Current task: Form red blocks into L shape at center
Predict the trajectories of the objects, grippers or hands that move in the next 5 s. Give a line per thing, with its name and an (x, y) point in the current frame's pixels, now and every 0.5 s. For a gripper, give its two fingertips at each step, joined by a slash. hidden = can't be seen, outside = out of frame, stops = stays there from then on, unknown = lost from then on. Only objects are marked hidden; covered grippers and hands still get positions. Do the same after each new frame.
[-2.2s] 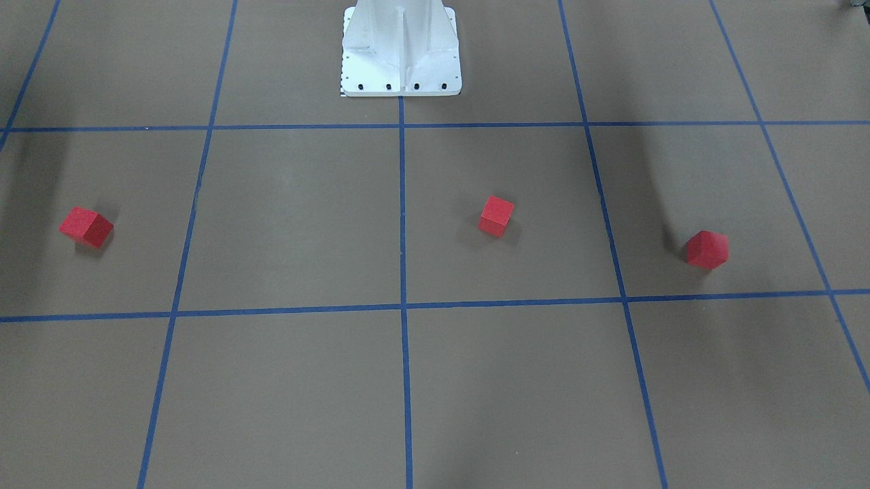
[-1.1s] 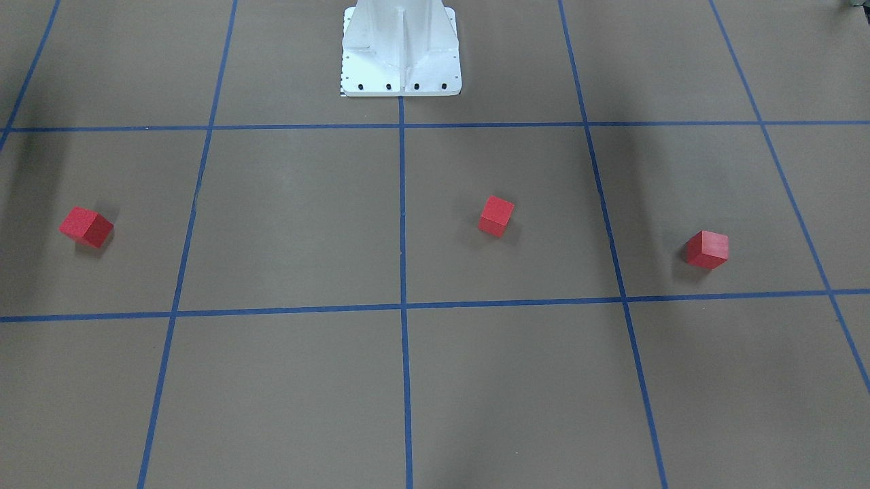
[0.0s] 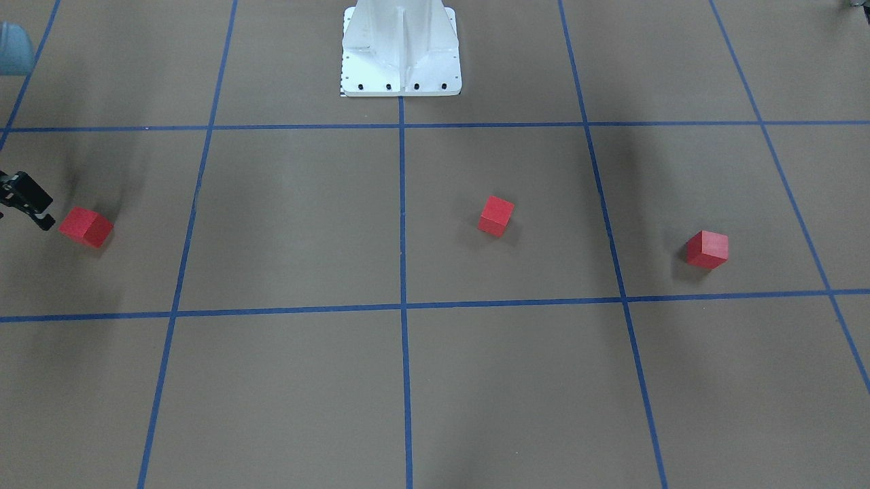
red block: (86, 227) (86, 227) (86, 227) (97, 229) (135, 236) (173, 242) (267, 241) (358, 234) (390, 228) (397, 221) (400, 217)
robot's right gripper: (45, 229)/outside (93, 237)/(47, 227) (100, 236)/(54, 225) (94, 233)/(63, 226) (107, 227)/(79, 224) (179, 242)/(149, 245) (305, 248)/(276, 250) (383, 237)/(355, 239) (413, 229)/(386, 230) (412, 224)/(385, 225) (414, 218)/(388, 219)

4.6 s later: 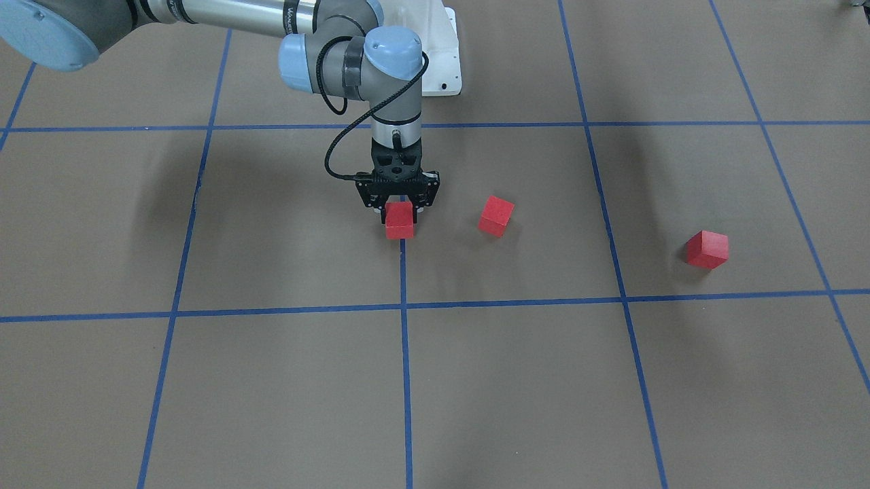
robot's left gripper: outside outside outside outside outside outside/(824, 194) (734, 220)/(685, 187) (605, 225)/(561, 197) (543, 223)/(498, 202) (525, 224)/(480, 206) (517, 221)/(475, 202)
robot's right gripper: (412, 223)/(386, 224) (414, 217)/(388, 218) (415, 216)/(389, 217) (425, 210)/(381, 211) (415, 203)/(363, 205) (300, 250)/(237, 254) (130, 275)/(56, 287) outside outside stops

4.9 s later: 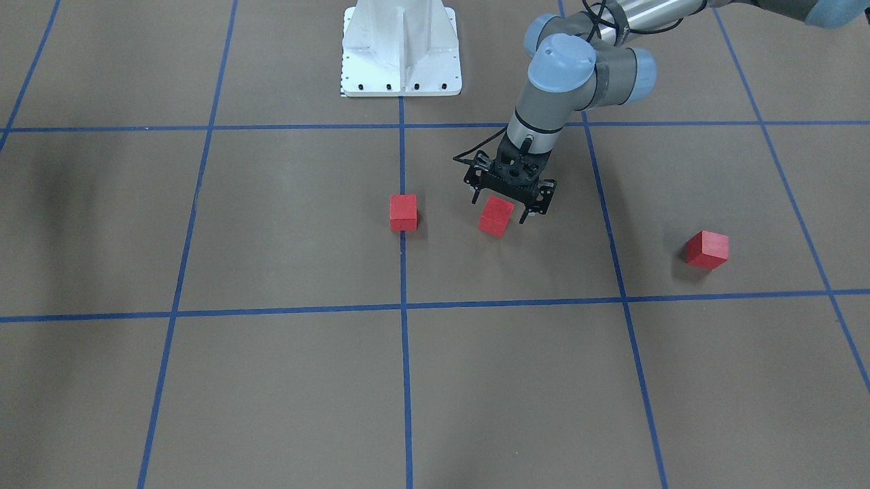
red block: (496, 216) (496, 216) (496, 216) (496, 216) (491, 217) (487, 218) (468, 220) (425, 225) (404, 232) (401, 228) (398, 227)
robot's left gripper: (519, 222)/(476, 203) (514, 221)/(472, 203) (509, 220)/(467, 204) (512, 220)/(469, 205) (508, 221)/(474, 209) (505, 223)/(480, 214) (482, 222)/(455, 214) (436, 229)/(407, 223) (420, 234)/(390, 232) (415, 229)/(386, 228) (415, 228)/(387, 227)

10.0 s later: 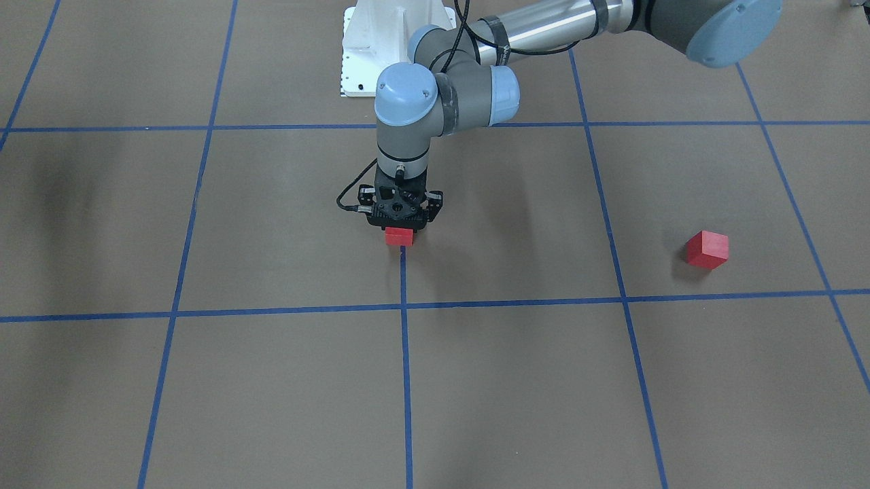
robot's left gripper: (413, 231)/(386, 229) (412, 231)/(385, 228) (414, 231)/(384, 228) (416, 230)/(382, 227) (423, 232)/(375, 226) (480, 247)/(432, 236) (609, 262)/(561, 243) (714, 268)/(667, 239) (759, 262)/(722, 224) (746, 251)/(725, 209) (740, 251)/(727, 210)

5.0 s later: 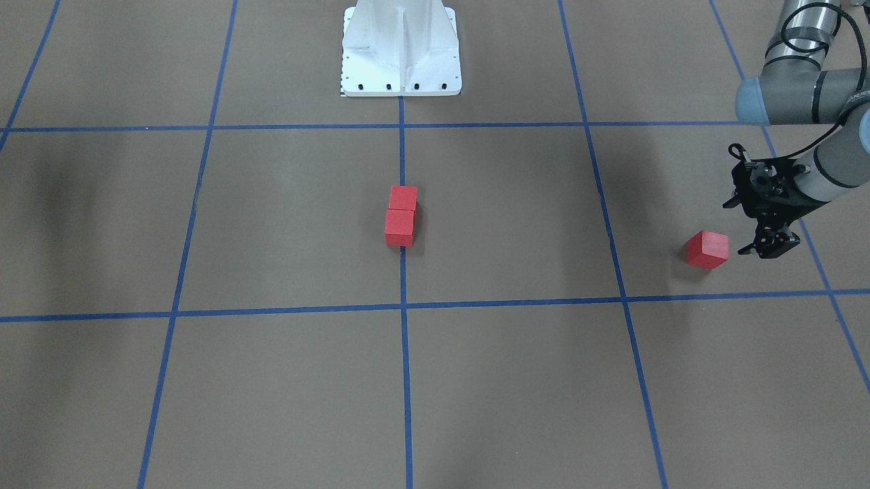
red block: (705, 250) (705, 250) (705, 250) (705, 250) (705, 250) (705, 250) (698, 252) (675, 260) (637, 266) (582, 268) (530, 262)
robot's left gripper: (740, 251)/(727, 210) (740, 259)/(726, 217) (738, 262)/(725, 220) (735, 264)/(722, 223) (721, 267)/(709, 226) (710, 267)/(699, 228) (700, 263)/(693, 240) (684, 270)/(676, 246) (630, 280)/(623, 255) (582, 286)/(575, 260) (519, 273)/(515, 249)

